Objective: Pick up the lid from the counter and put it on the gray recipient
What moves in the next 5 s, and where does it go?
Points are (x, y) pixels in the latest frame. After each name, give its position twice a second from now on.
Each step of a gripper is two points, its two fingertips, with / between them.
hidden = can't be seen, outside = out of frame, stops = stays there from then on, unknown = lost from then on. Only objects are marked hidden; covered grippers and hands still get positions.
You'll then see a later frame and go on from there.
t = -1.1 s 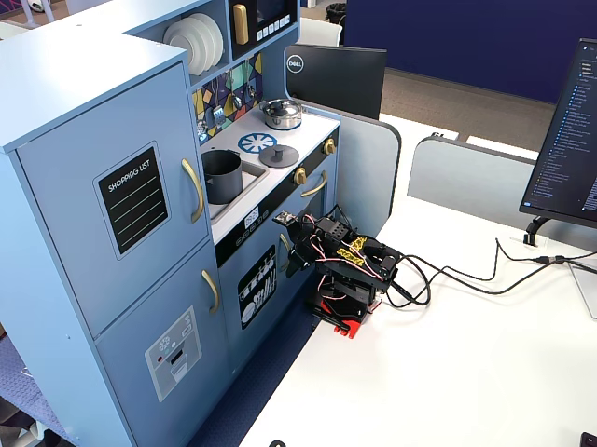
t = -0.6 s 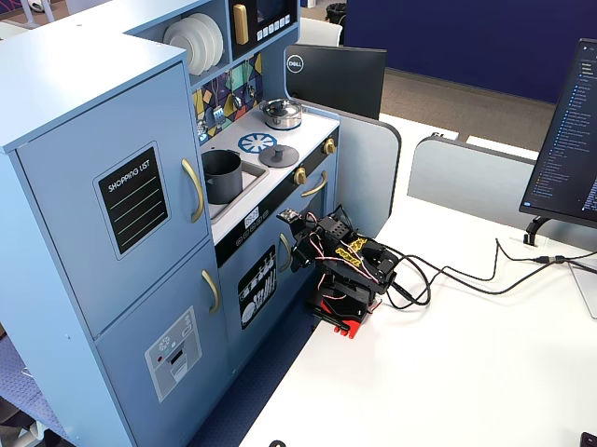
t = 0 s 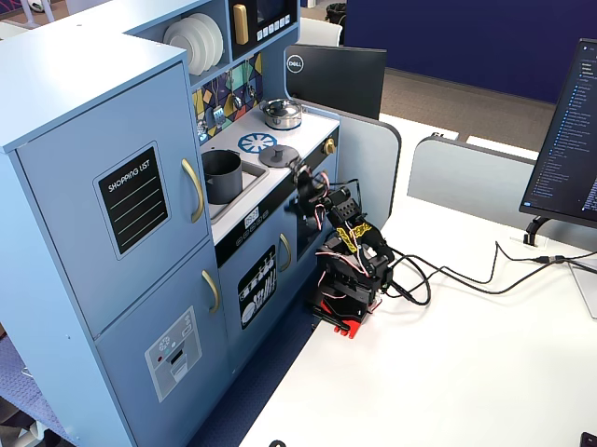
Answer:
gray lid with knob: (279, 156) (279, 156) (279, 156) (279, 156) (279, 156) (279, 156) (273, 147) (263, 133) (239, 144) (219, 153) (218, 157)
black robot gripper: (287, 211)/(285, 208) (284, 163)/(294, 159) (279, 159)/(299, 155) (274, 156)/(294, 152) (271, 154)/(287, 149) (271, 152)/(281, 148) (266, 143)/(273, 140) (257, 130)/(263, 128) (232, 140)/(237, 136) (211, 149)/(216, 145) (210, 154)/(214, 150)

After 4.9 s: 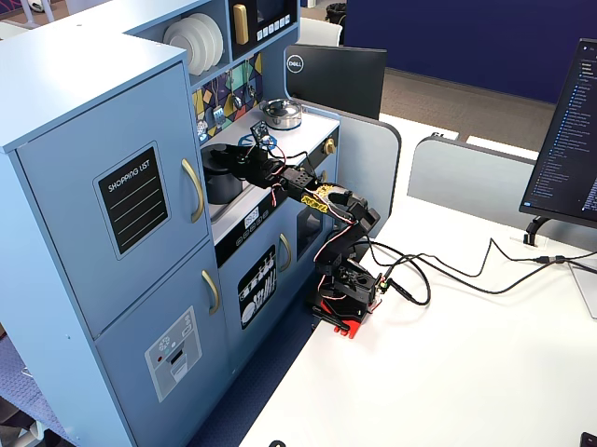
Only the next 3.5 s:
black robot gripper: (210, 154)/(215, 149) (208, 156)/(214, 153) (210, 160)/(224, 152) (226, 180)/(238, 171) (268, 223)/(279, 215) (283, 266)/(284, 262) (286, 277)/(285, 273) (286, 280)/(285, 276)

